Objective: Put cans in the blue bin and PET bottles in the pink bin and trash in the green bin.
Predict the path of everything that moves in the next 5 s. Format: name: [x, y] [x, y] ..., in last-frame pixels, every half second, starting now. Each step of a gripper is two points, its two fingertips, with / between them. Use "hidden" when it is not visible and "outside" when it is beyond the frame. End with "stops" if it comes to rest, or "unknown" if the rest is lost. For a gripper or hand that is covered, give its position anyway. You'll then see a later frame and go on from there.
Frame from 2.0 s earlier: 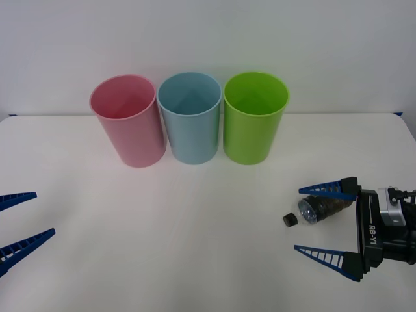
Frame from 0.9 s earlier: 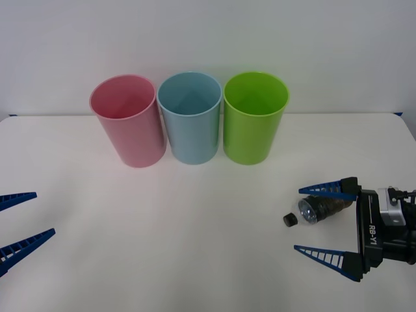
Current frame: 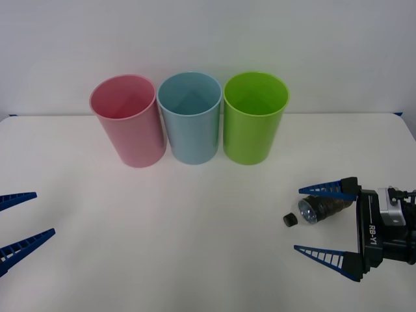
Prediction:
robot's right gripper: [298, 245]/[301, 194] [301, 237]/[305, 183] [329, 217]/[330, 163] [356, 210]/[347, 159] [378, 206]/[360, 160] [377, 215]/[357, 171] [356, 220]/[338, 178] [344, 219]/[328, 179] [338, 223]/[322, 184] [329, 222]/[315, 185] [325, 222]/[311, 185]

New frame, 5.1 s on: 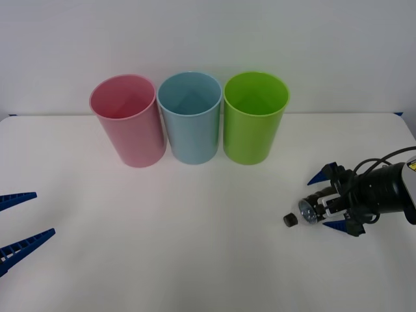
plastic bottle with black cap and dark label: [320, 205] [317, 202] [311, 202] [303, 216] [295, 209] [267, 155] [198, 84] [134, 48] [97, 36] [92, 45] [99, 58]
robot's right gripper: [324, 221]/[310, 186] [317, 206]/[313, 197] [311, 202]/[308, 197] [300, 222]/[300, 214] [292, 220]/[292, 211] [267, 169]/[269, 159] [193, 92]/[197, 84] [129, 54]/[134, 48] [94, 42]/[99, 38] [87, 51]/[93, 47] [98, 64]/[104, 60]

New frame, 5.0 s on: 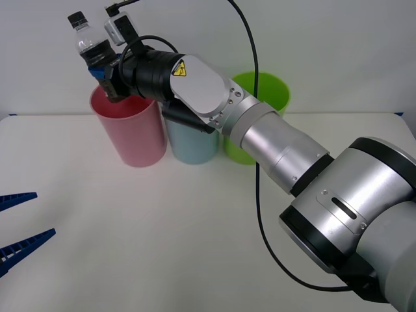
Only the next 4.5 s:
plastic bottle with black cap and dark label: [99, 58] [112, 61] [110, 64] [123, 113] [127, 129] stops
robot's right gripper: [98, 64]/[104, 60] [110, 66]/[115, 62] [107, 70]/[116, 64] [93, 78]/[126, 57] [80, 75]/[115, 54] [109, 74]/[142, 48] [187, 112]/[212, 79] [248, 170]/[268, 132] [286, 208]/[303, 168] [296, 228]/[311, 185]

